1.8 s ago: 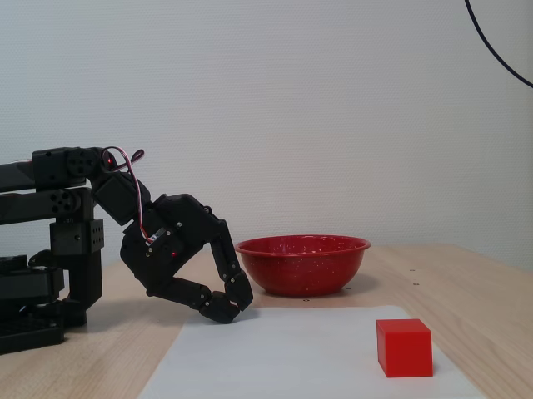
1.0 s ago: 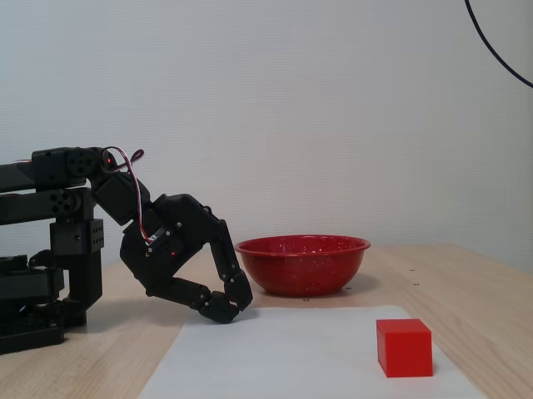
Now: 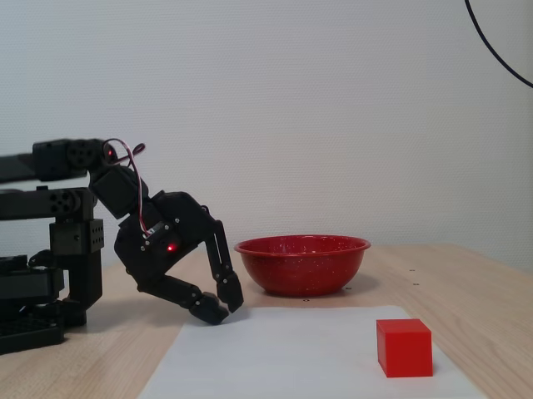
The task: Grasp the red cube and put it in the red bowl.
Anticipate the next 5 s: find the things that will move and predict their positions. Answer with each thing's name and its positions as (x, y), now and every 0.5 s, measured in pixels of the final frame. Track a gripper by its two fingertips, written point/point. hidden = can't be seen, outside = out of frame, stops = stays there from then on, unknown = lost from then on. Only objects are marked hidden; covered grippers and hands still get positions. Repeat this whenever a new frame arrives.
black gripper: (223, 319)/(233, 311) (214, 293)/(226, 286) (221, 272)/(235, 266) (254, 257)/(268, 253) (283, 254)/(301, 250) (306, 269)/(336, 263) (321, 288)/(366, 279) (325, 313)/(411, 288) (336, 335)/(436, 303) (348, 352)/(452, 318) (355, 360)/(456, 326)

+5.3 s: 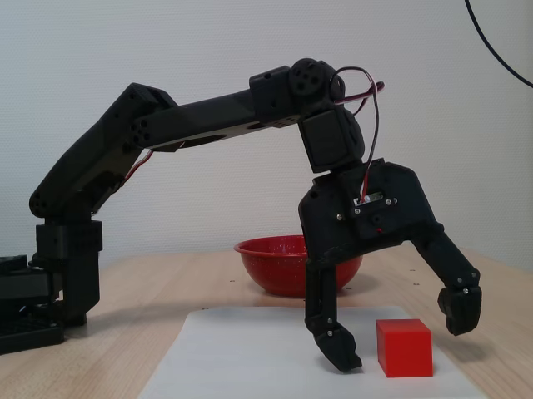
red cube: (404, 347) (404, 347) (390, 344) (377, 341) (363, 337) (342, 267) (328, 225) (316, 191) (304, 186) hidden hidden
black gripper: (356, 367)/(456, 333) (364, 367)/(453, 337) (354, 362)/(433, 341) (344, 357)/(414, 344) (335, 352)/(394, 347) (317, 282)/(372, 272) (308, 240)/(352, 227) (301, 205)/(333, 190) (291, 201)/(321, 185) (293, 199)/(316, 185) (291, 222)/(308, 214)

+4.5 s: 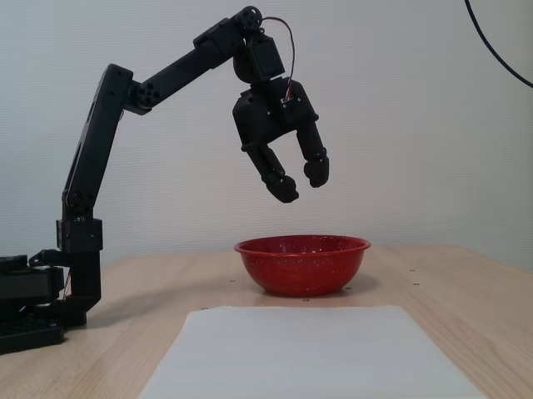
black gripper: (293, 199)/(316, 185) (291, 222)/(308, 214) (288, 244)/(299, 243) (252, 322)/(263, 322) (244, 326)/(256, 326) (254, 321)/(267, 320) (268, 320)/(280, 319) (268, 322)/(280, 319) (252, 321)/(263, 314) (248, 311)/(258, 301) (246, 308)/(256, 298)

